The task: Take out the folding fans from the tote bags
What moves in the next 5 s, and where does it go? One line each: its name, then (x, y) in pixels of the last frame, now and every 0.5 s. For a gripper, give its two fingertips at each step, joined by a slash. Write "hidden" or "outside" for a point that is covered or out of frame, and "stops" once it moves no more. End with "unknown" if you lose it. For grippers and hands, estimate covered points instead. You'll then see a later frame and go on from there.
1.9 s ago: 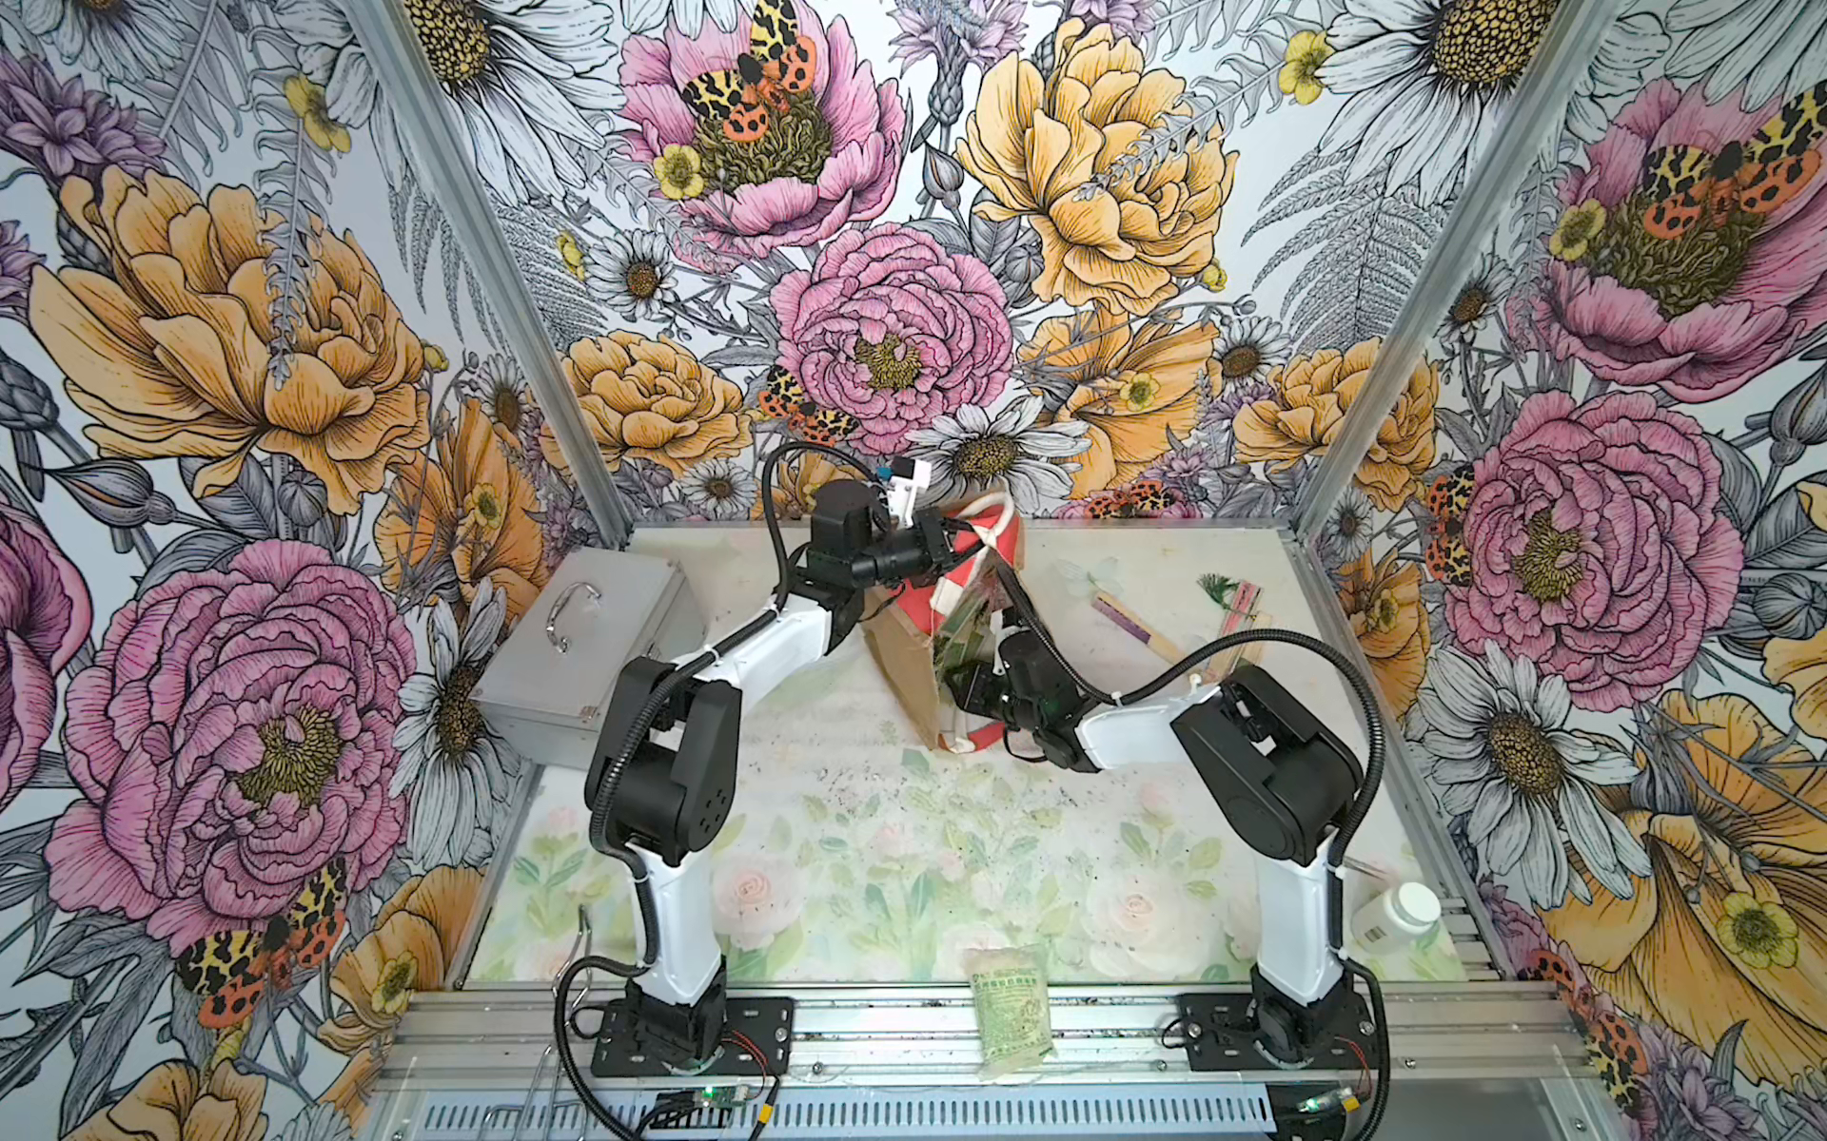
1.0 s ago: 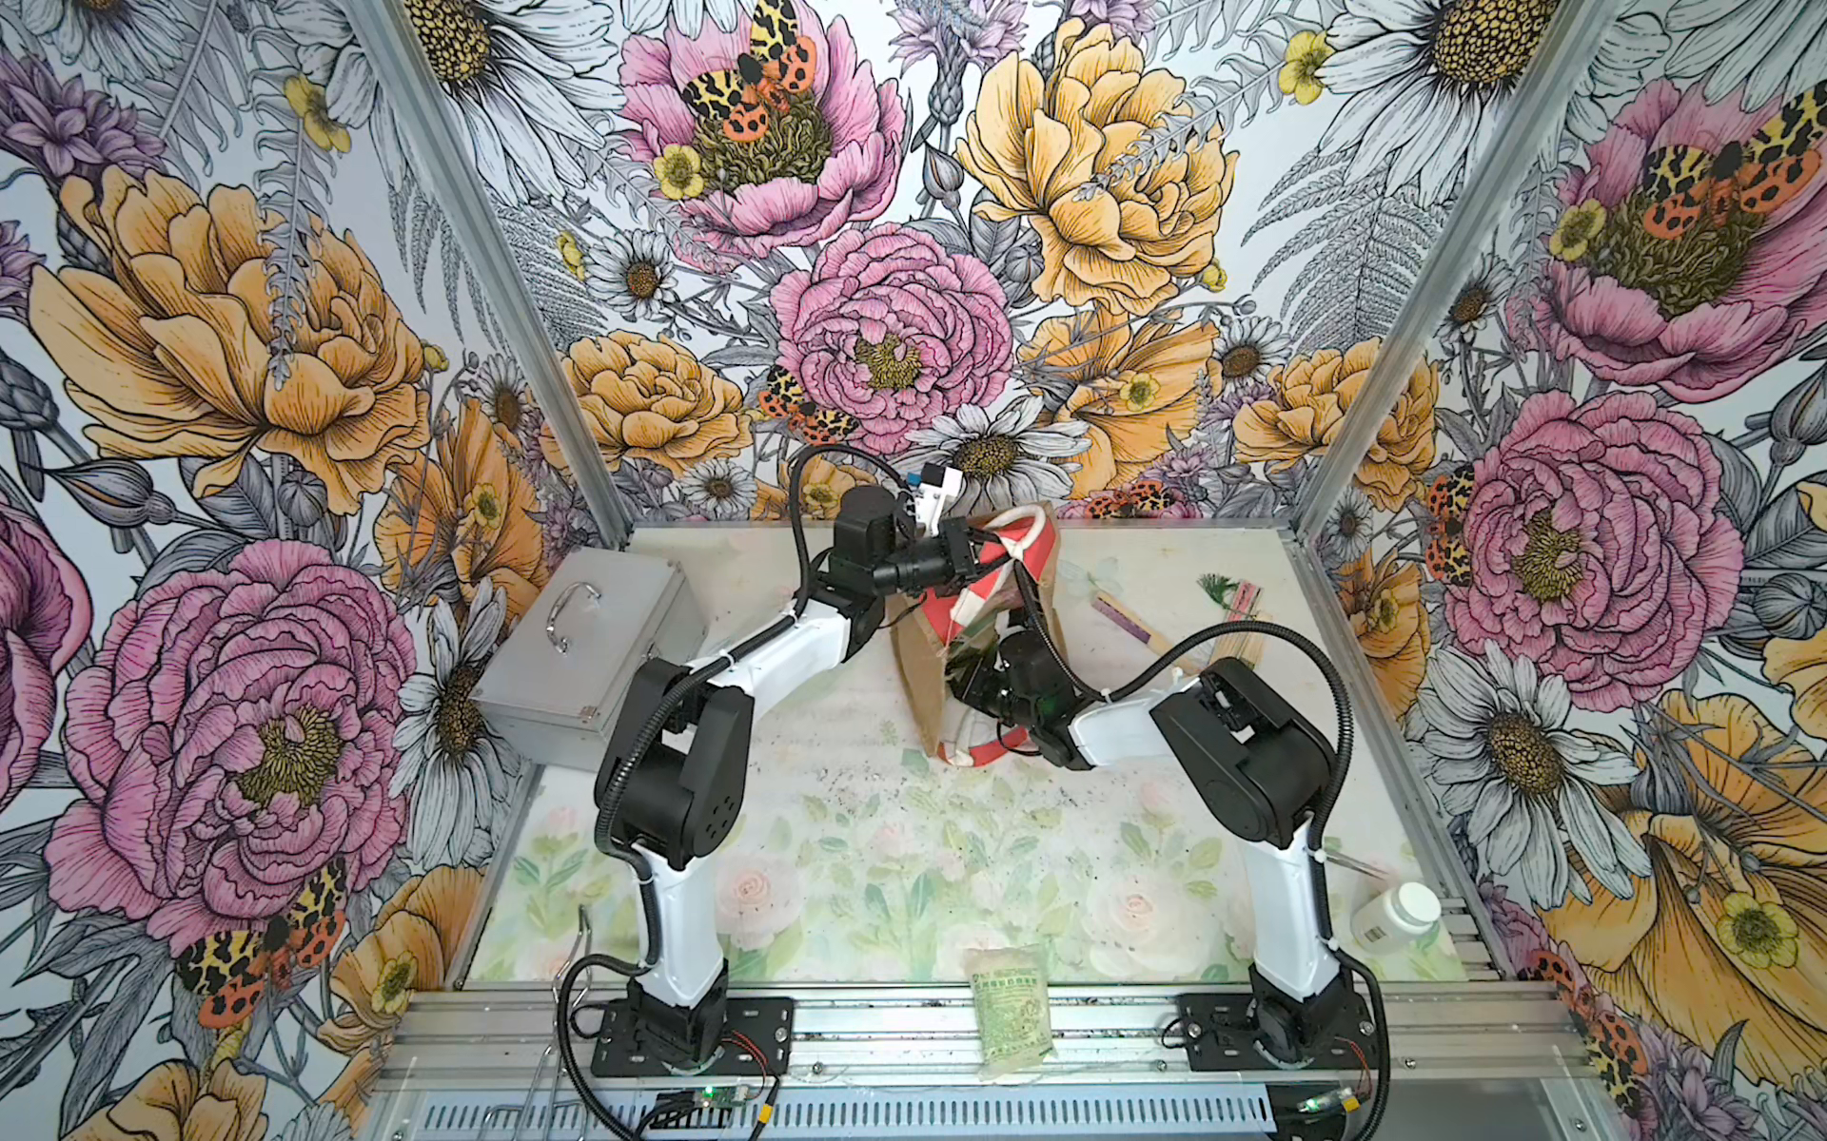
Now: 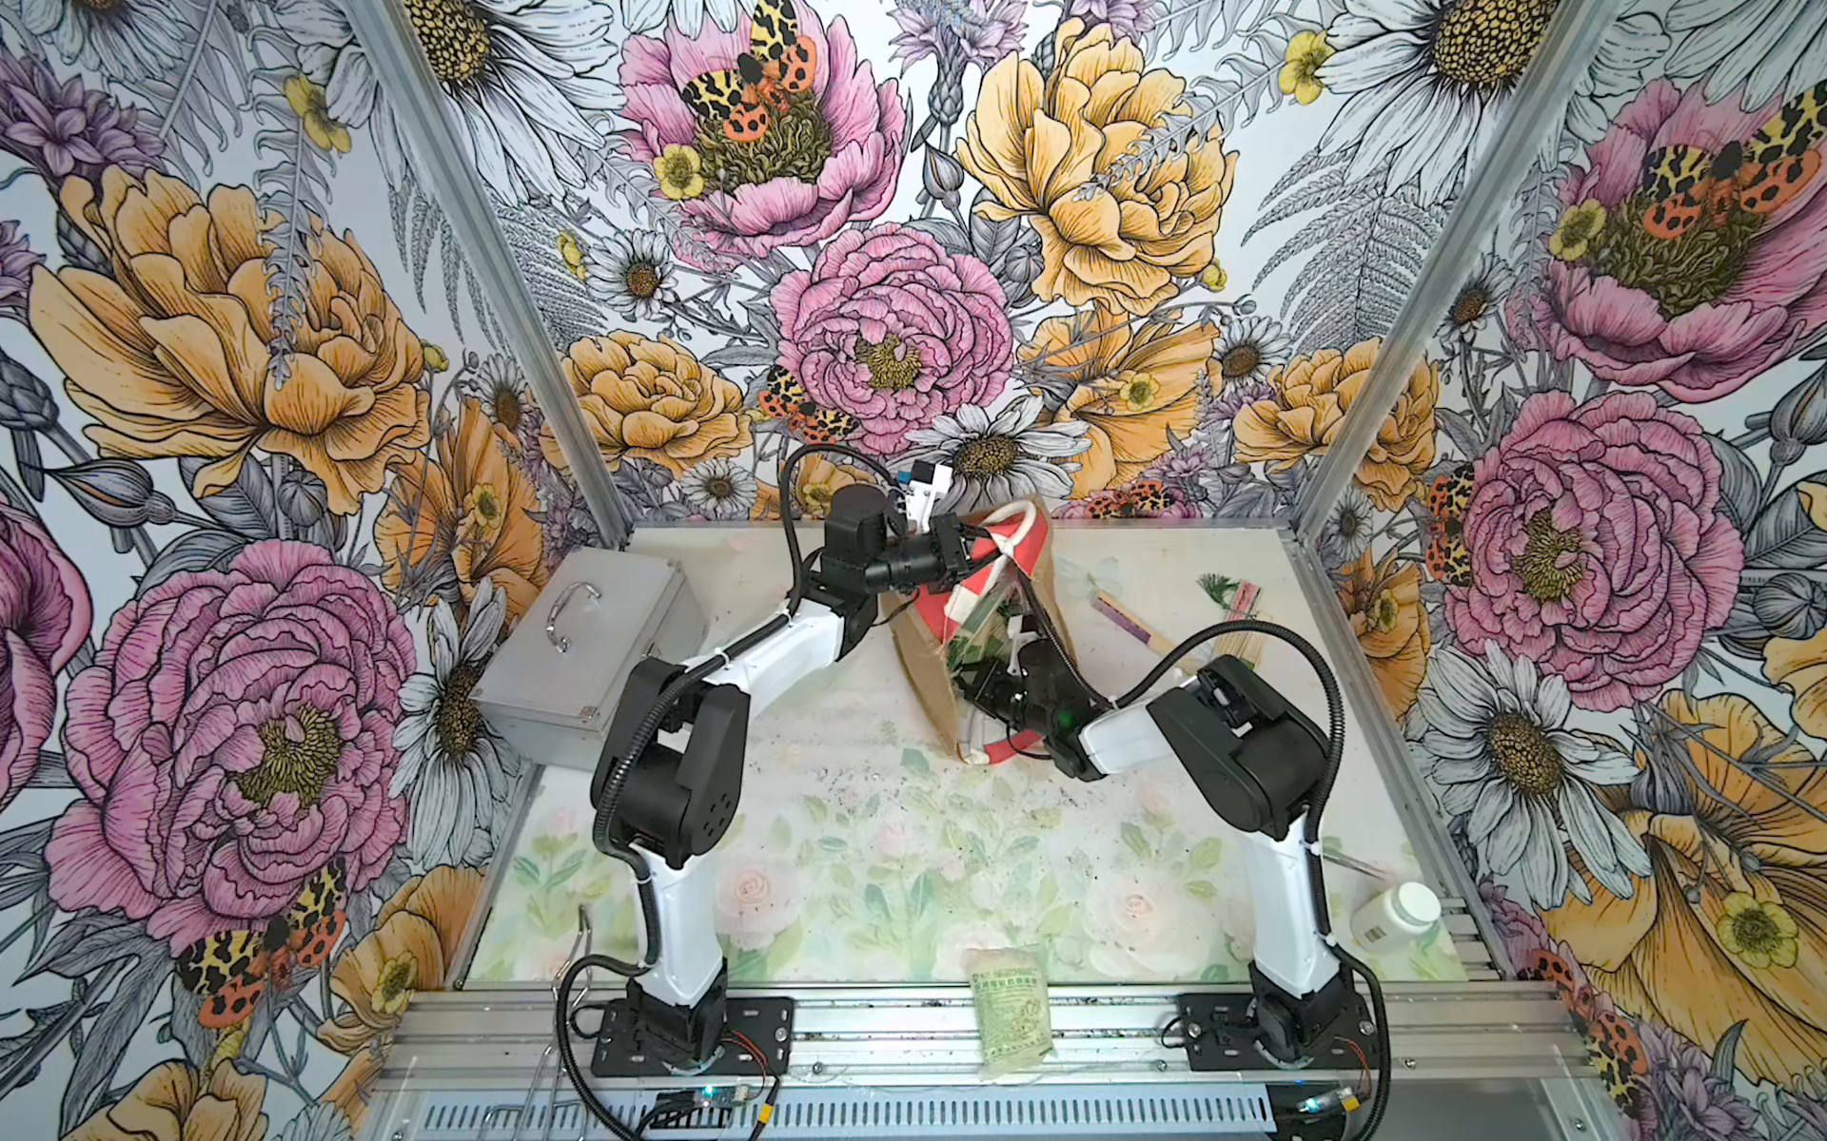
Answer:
green bamboo folding fan: hidden (978, 670) (985, 678) (987, 672) (1014, 684) (1057, 692) (1157, 649) (1247, 626) (1246, 647) stops
robot's right gripper: (956, 671)/(959, 674) (965, 701)/(969, 703) (967, 700)/(971, 702) (954, 660)/(957, 663) (995, 688)/(999, 690) (1041, 744)/(1044, 744) (1138, 662)/(1142, 662) (1213, 637)/(1219, 640) (1217, 659)/(1223, 660) (1211, 663)/(1243, 671) (1122, 613)/(1152, 614)

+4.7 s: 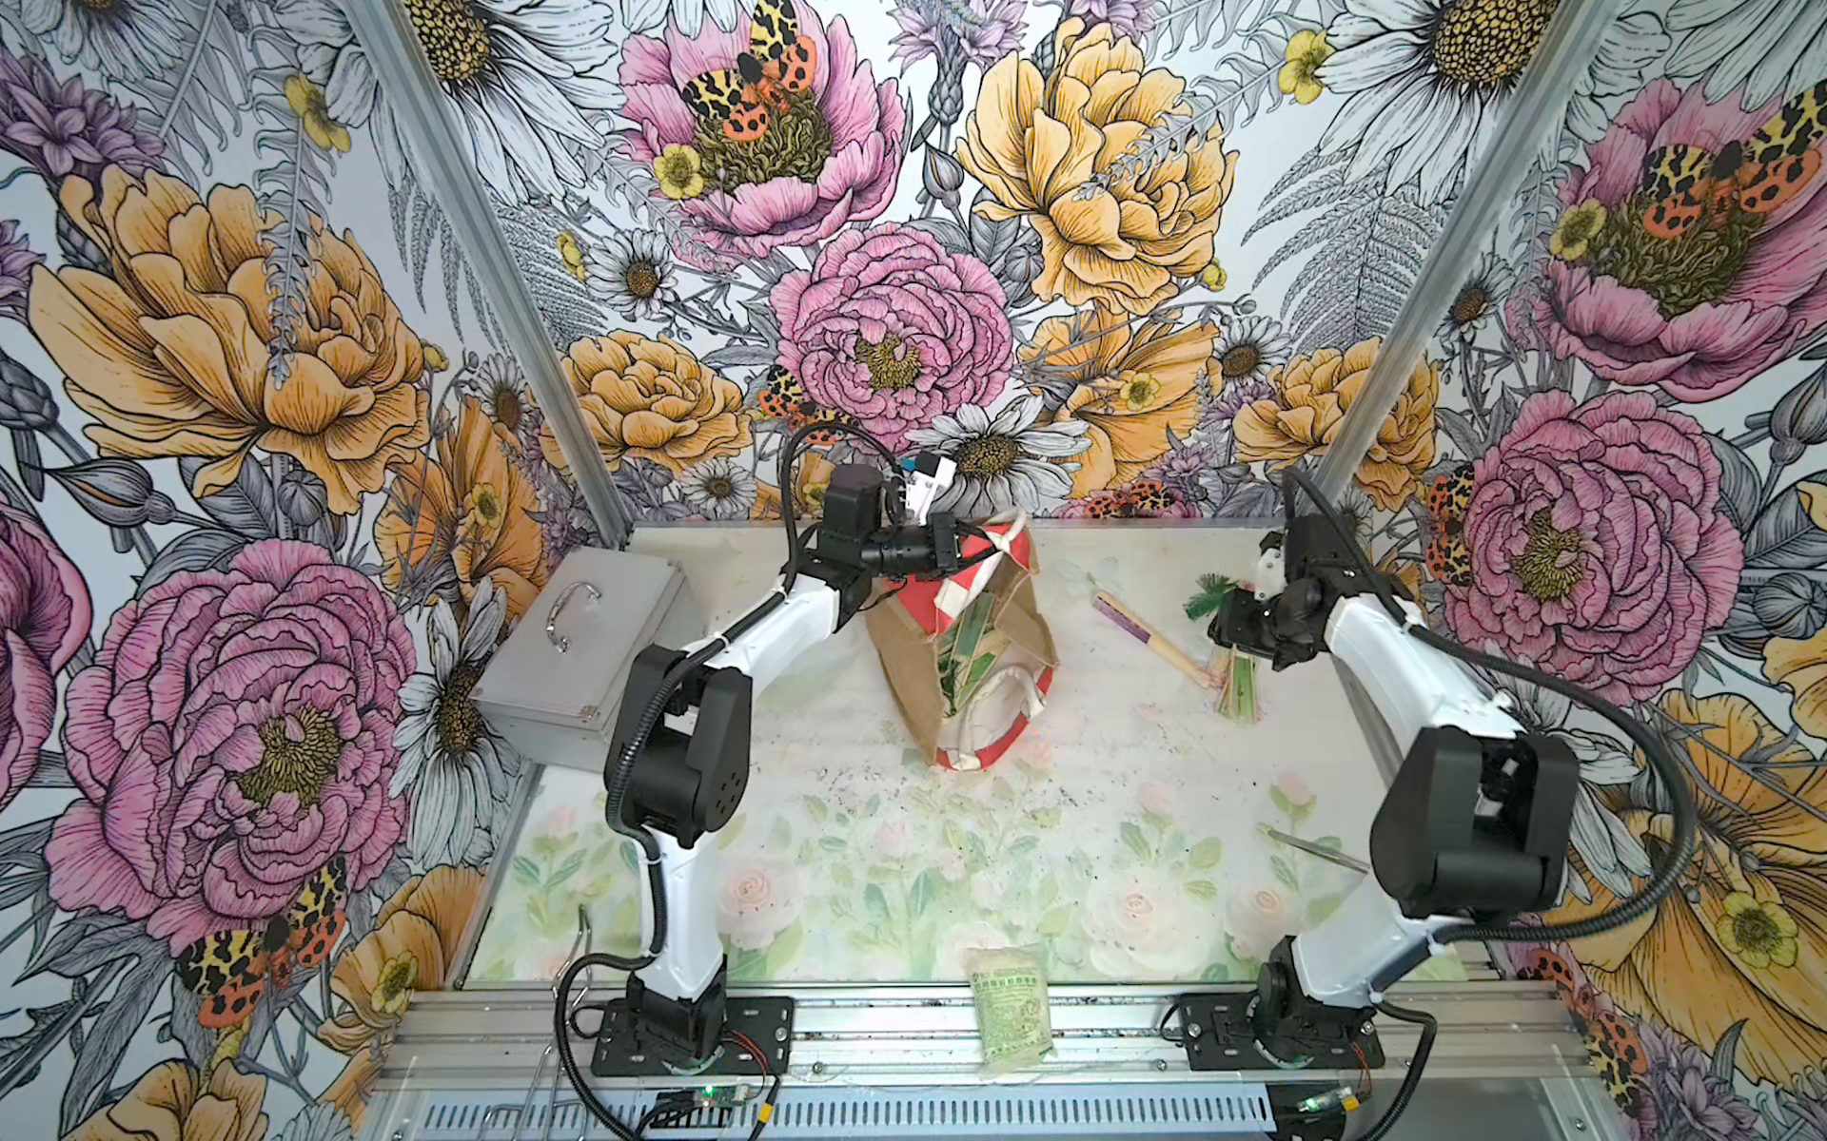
robot's right gripper: (1208, 632)/(1244, 642) (1032, 649)/(1058, 641) (946, 687)/(972, 674) (963, 675)/(988, 670) (972, 634)/(991, 638) (955, 637)/(975, 641) (956, 645)/(979, 648) (946, 639)/(969, 646) (943, 626)/(961, 635) (931, 623)/(946, 634) (931, 632)/(935, 635)

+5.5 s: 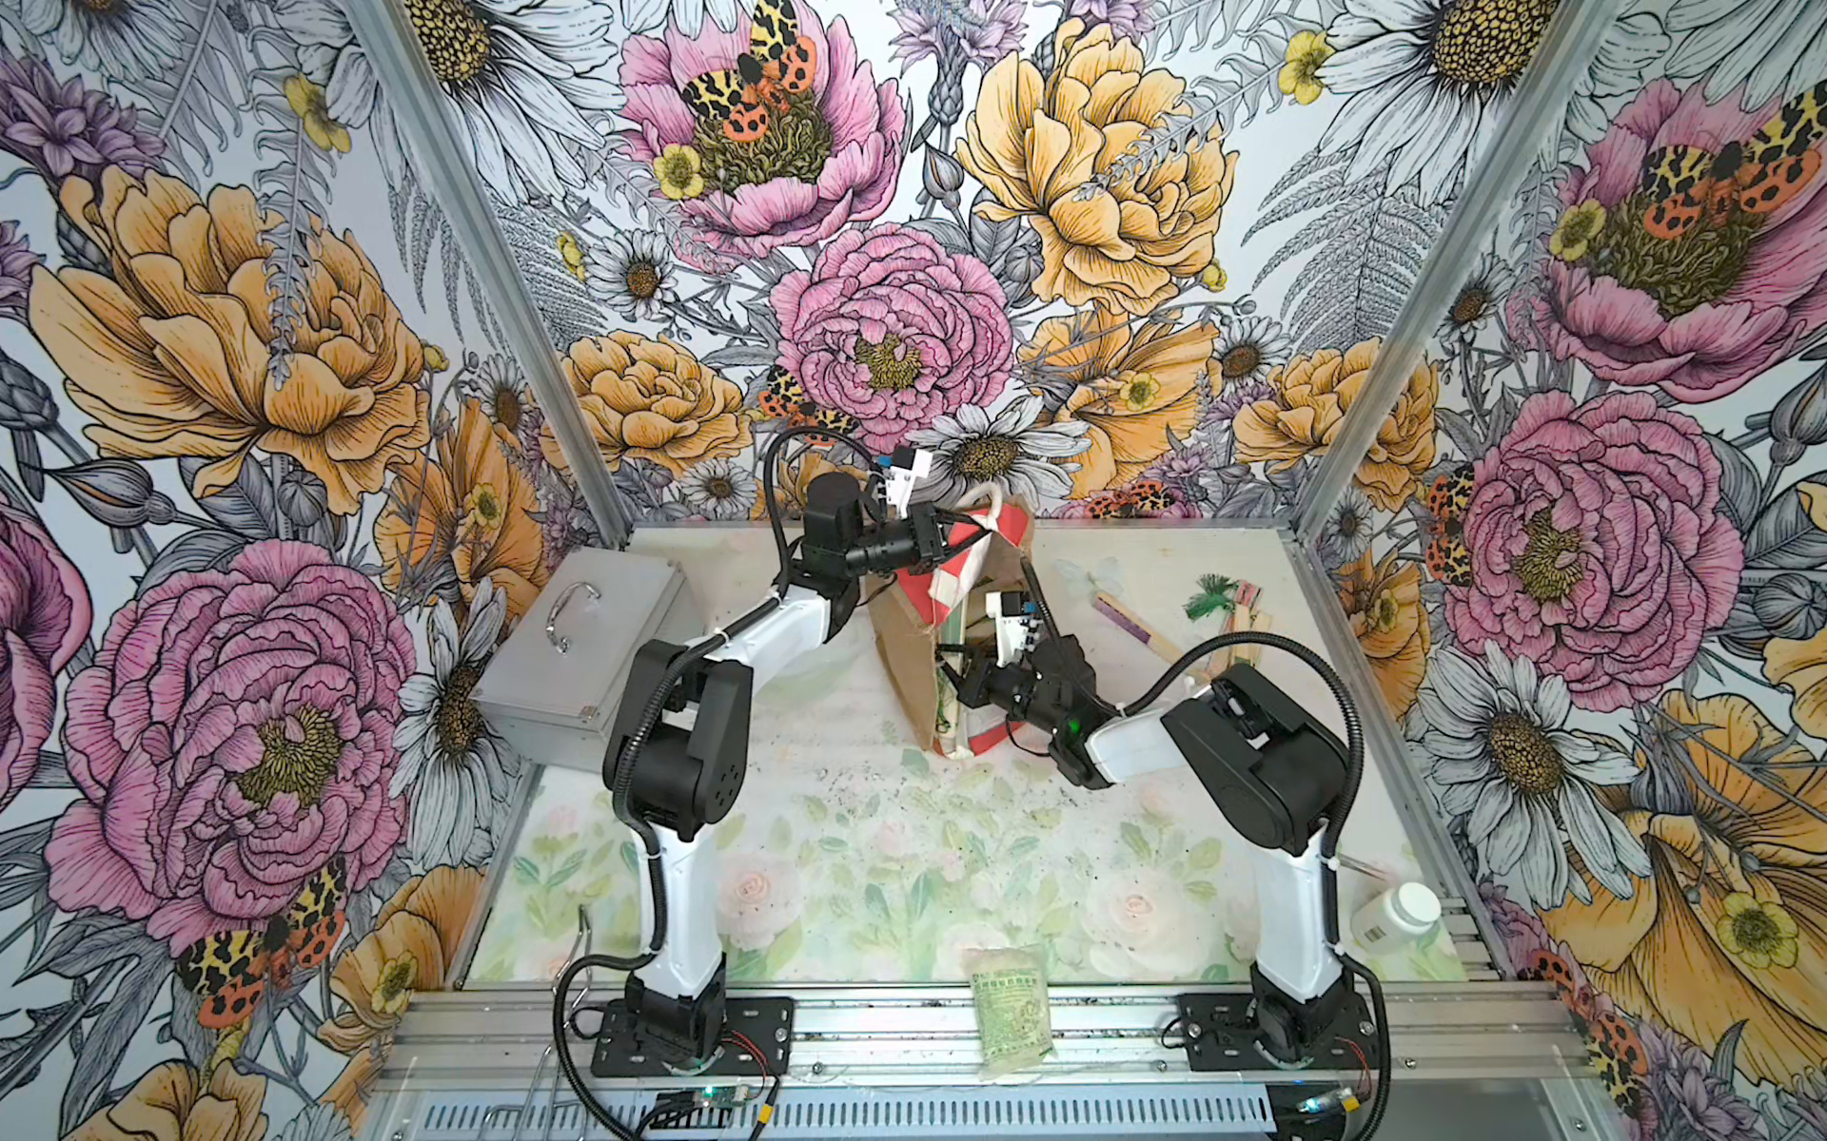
mint folding fan with tassel: (951, 665) (982, 642) (1048, 583) (1138, 532) (1179, 593) (1219, 653) stops
robot's right gripper: (936, 648)/(939, 648) (969, 654)/(973, 652) (1009, 592)/(1013, 590) (1160, 504)/(1166, 506) (1195, 613)/(1201, 615) (1209, 640)/(1231, 643) (1190, 628)/(1219, 632) (981, 628)/(1000, 616) (928, 659)/(943, 650) (963, 630)/(977, 632) (955, 598)/(962, 603)

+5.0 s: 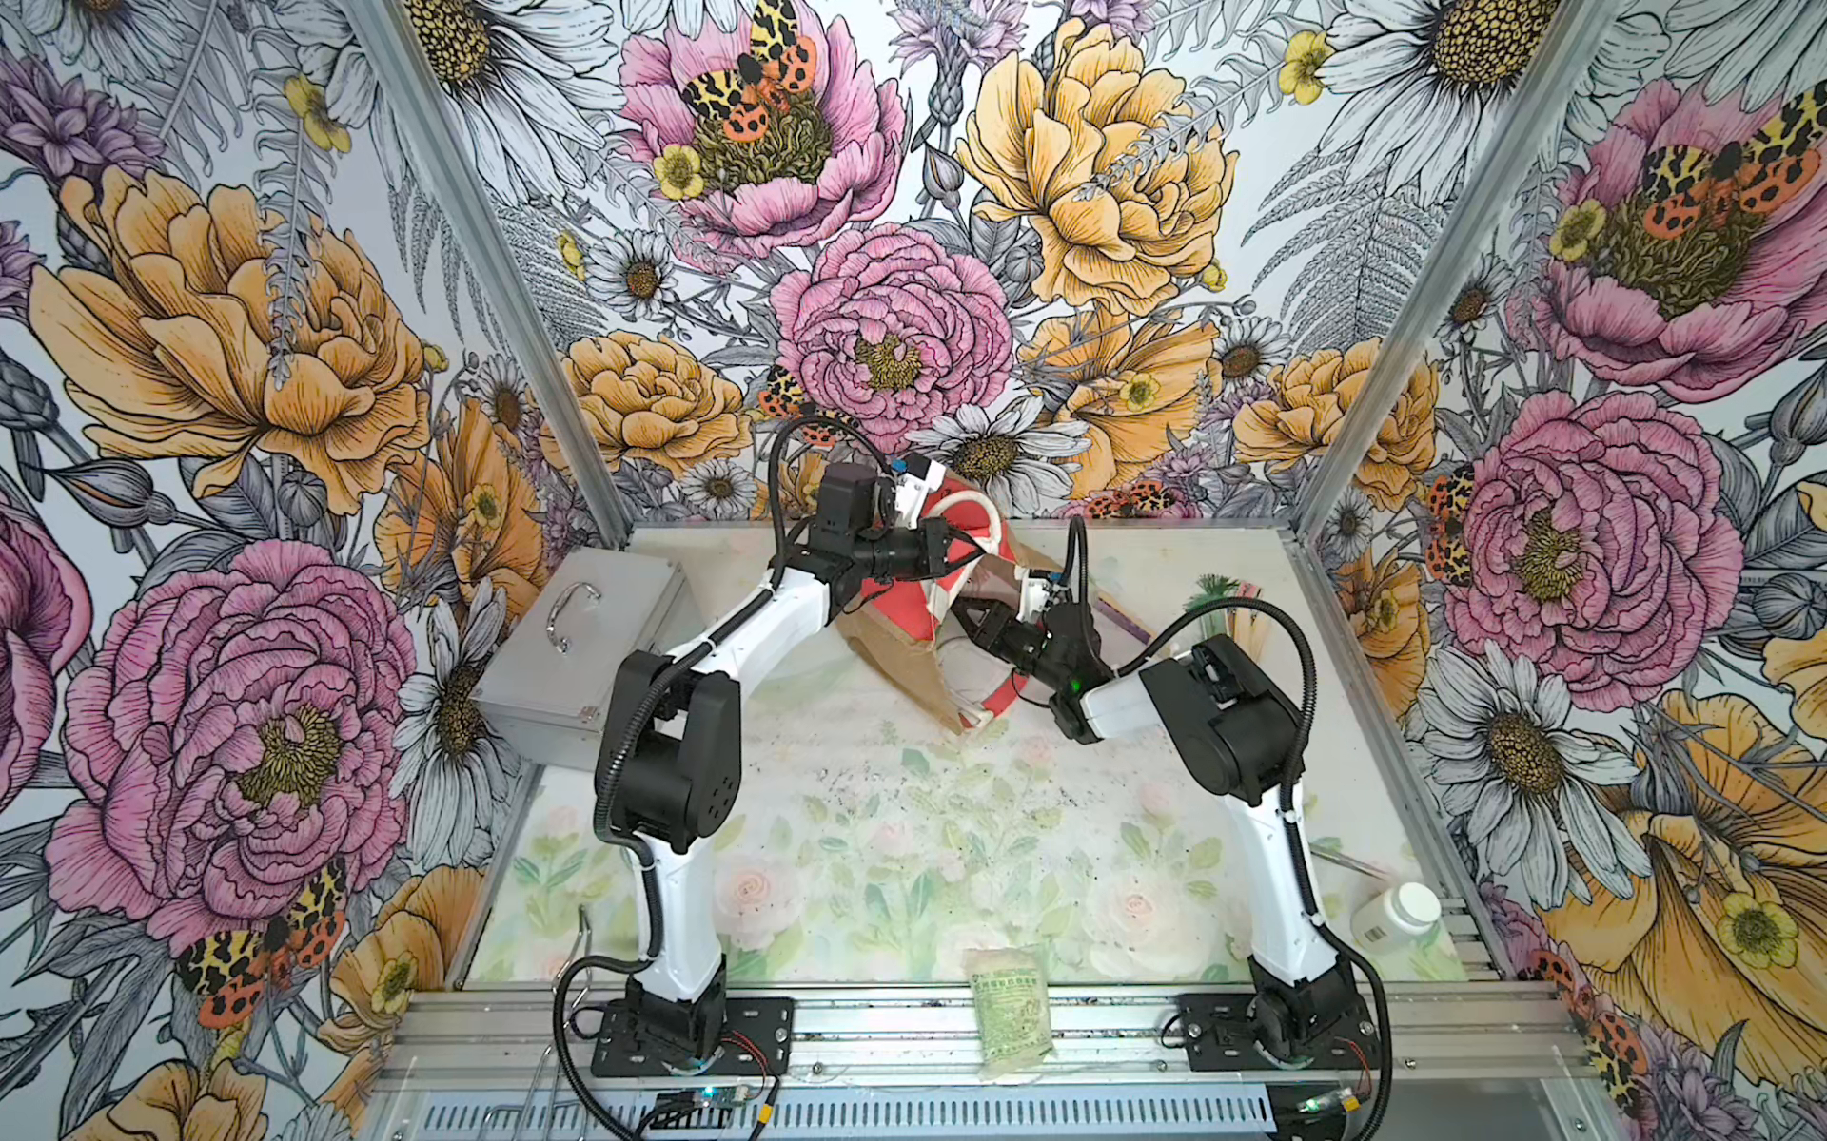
red and burlap tote bag: (933, 605) (939, 602) (957, 594) (975, 586) (973, 587) (964, 590) (963, 594) stops
bamboo fan with green tassel: hidden hidden hidden hidden hidden hidden hidden (973, 621) (990, 628) (1012, 618) (1017, 615)
robot's left gripper: (984, 547)/(985, 547) (995, 550)/(995, 550) (1009, 546)/(1009, 547) (1022, 543)/(1022, 543) (1018, 545)/(1018, 545) (1010, 544)/(1010, 544) (999, 536)/(1000, 536) (986, 512)/(987, 511) stops
robot's right gripper: (955, 598)/(962, 603) (960, 587)/(967, 595) (966, 573)/(974, 585) (975, 572)/(982, 584) (980, 575)/(983, 580) (989, 585)/(993, 589) (980, 594)/(985, 596) (971, 600)/(978, 600) (990, 603)/(998, 602) (1012, 611)/(1021, 608) (1015, 594)/(1024, 591)

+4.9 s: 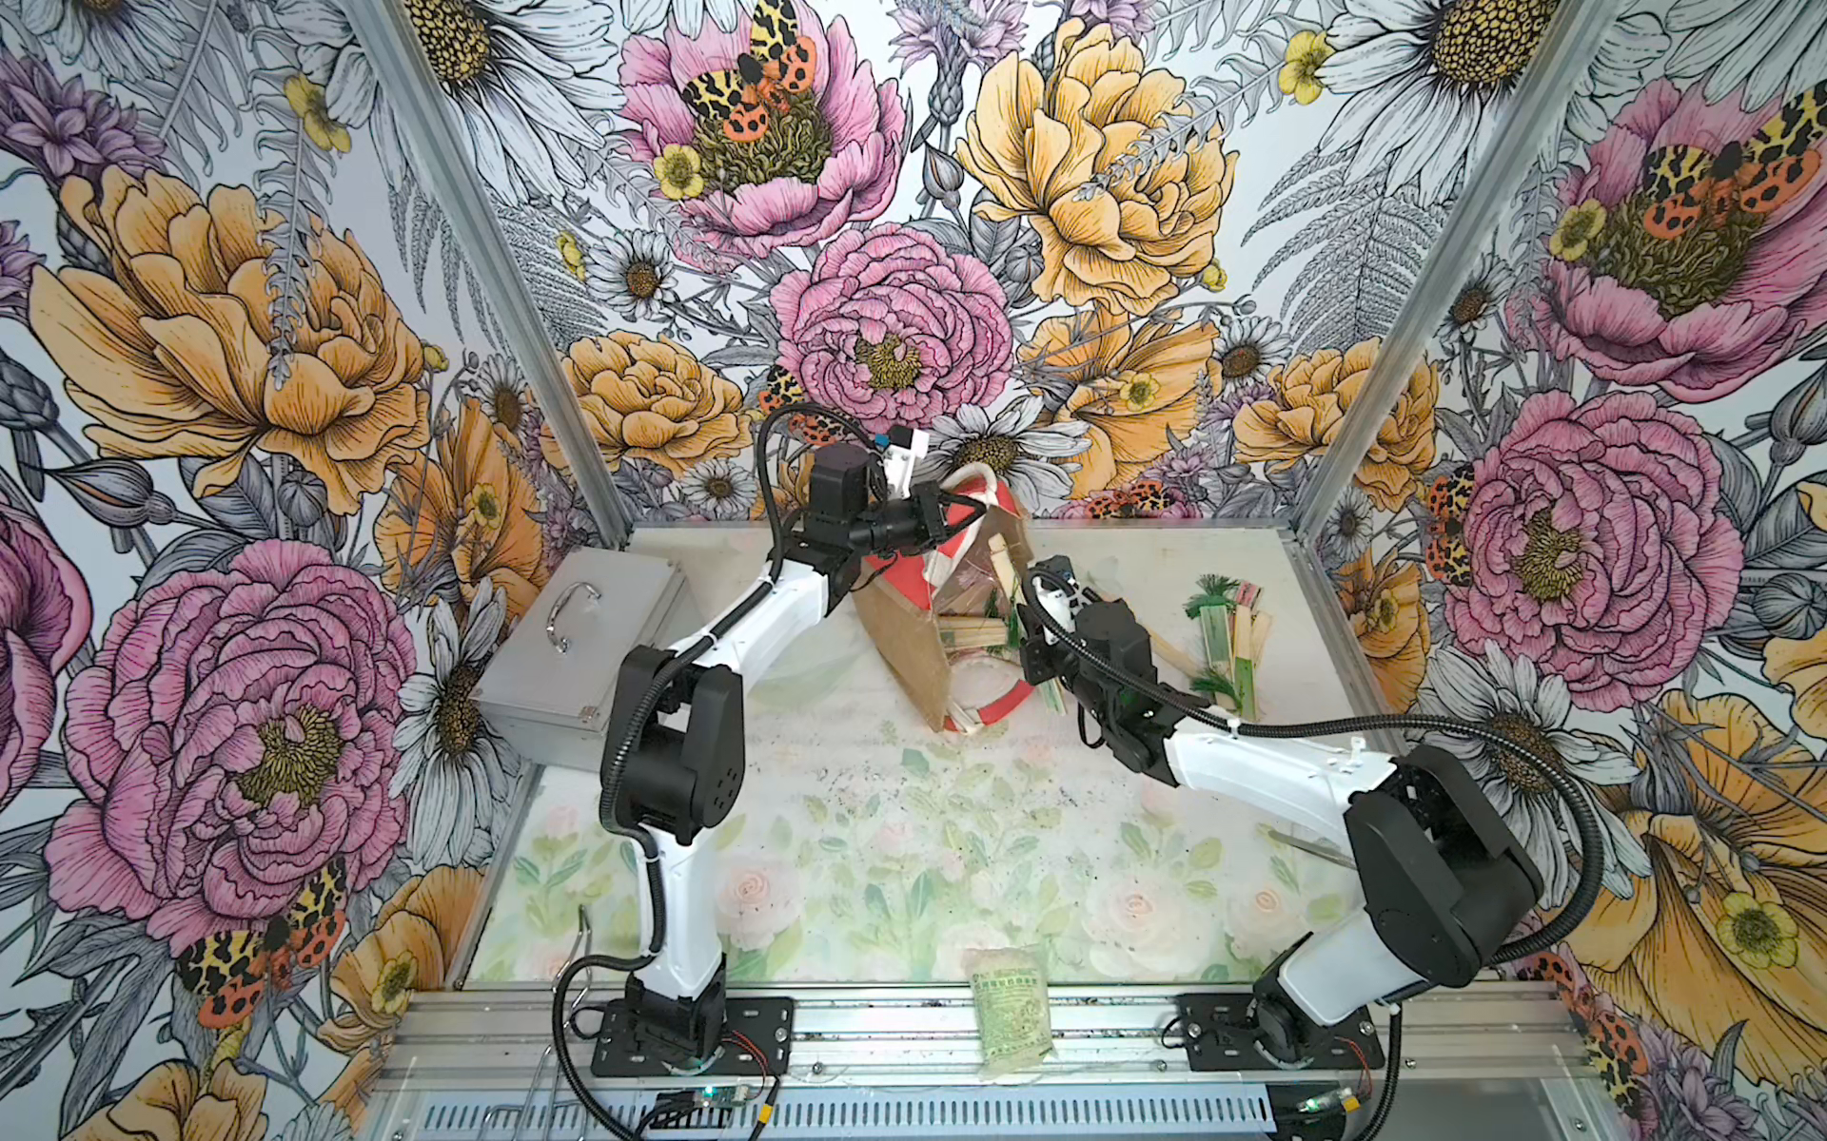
bamboo fan with green tassel: (1019, 613) (1008, 622) (999, 633) (1000, 636) (1001, 645) (1000, 645) (1001, 645) (1002, 646) (1028, 649) (1070, 650) (1203, 597)
robot's right gripper: (1019, 608)/(1028, 605) (990, 600)/(999, 598) (983, 609)/(1009, 606) (975, 615)/(1000, 618) (978, 619)/(1002, 628) (988, 626)/(1015, 632) (996, 627)/(1022, 633) (1000, 633)/(1005, 634) (1007, 632)/(1011, 632) (1060, 647)/(1064, 646) (1189, 565)/(1194, 566)

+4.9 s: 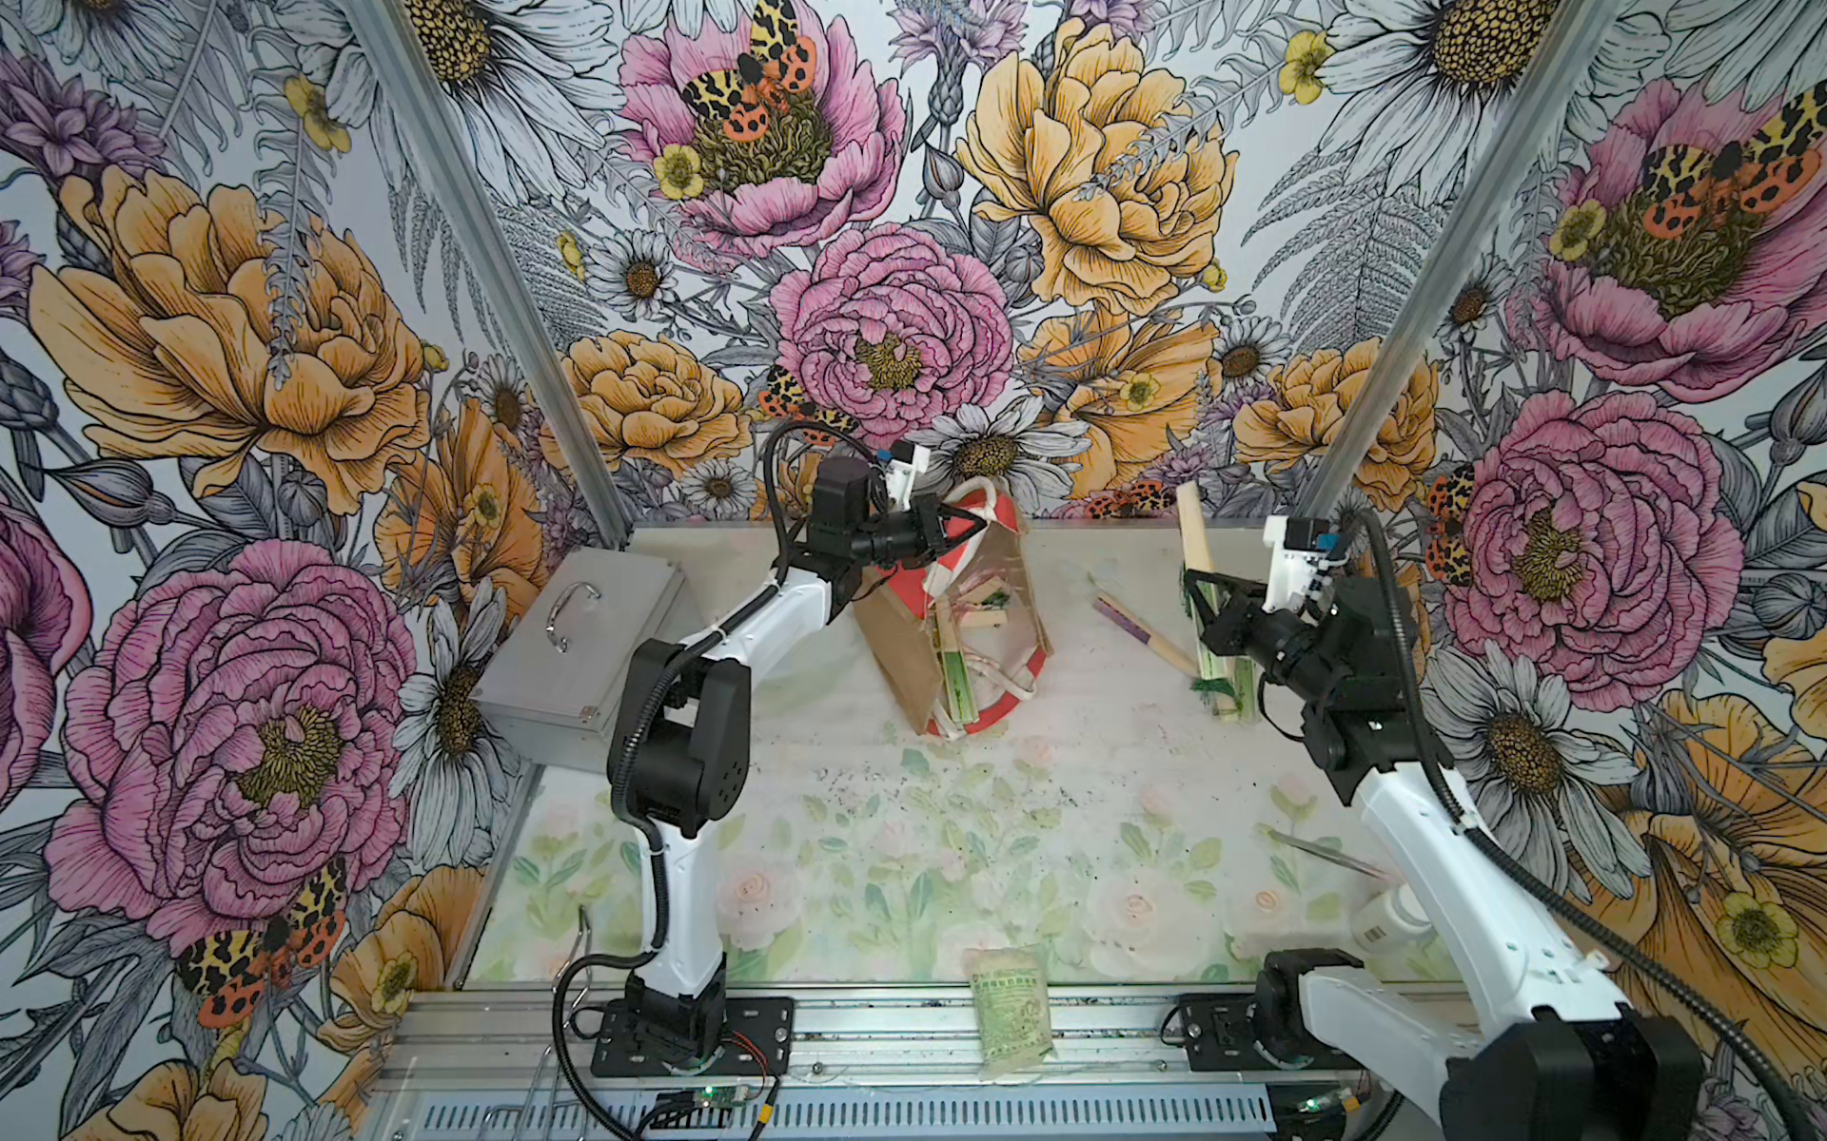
bamboo fan with green tassel: (1205, 590) (1190, 638) (1185, 653) (1185, 653) (1185, 653) (1185, 653) (1185, 653) (1185, 653) (1185, 653) hidden (1185, 653)
green striped folding fan: (954, 659) (954, 659) (954, 659) (954, 659) (954, 662) (956, 665) (959, 665) (964, 665) (977, 670) (1023, 686) (1196, 625)
pink bamboo folding fan: hidden hidden hidden hidden hidden hidden hidden hidden hidden (1000, 664) (1173, 690)
robot's right gripper: (1185, 575)/(1190, 576) (1192, 617)/(1197, 618) (1190, 630)/(1223, 632) (1016, 625)/(1041, 615) (946, 638)/(973, 632) (936, 630)/(965, 631) (936, 643)/(965, 644) (950, 645)/(954, 645) (956, 641)/(959, 641) (997, 670)/(999, 669) (1183, 601)/(1187, 601)

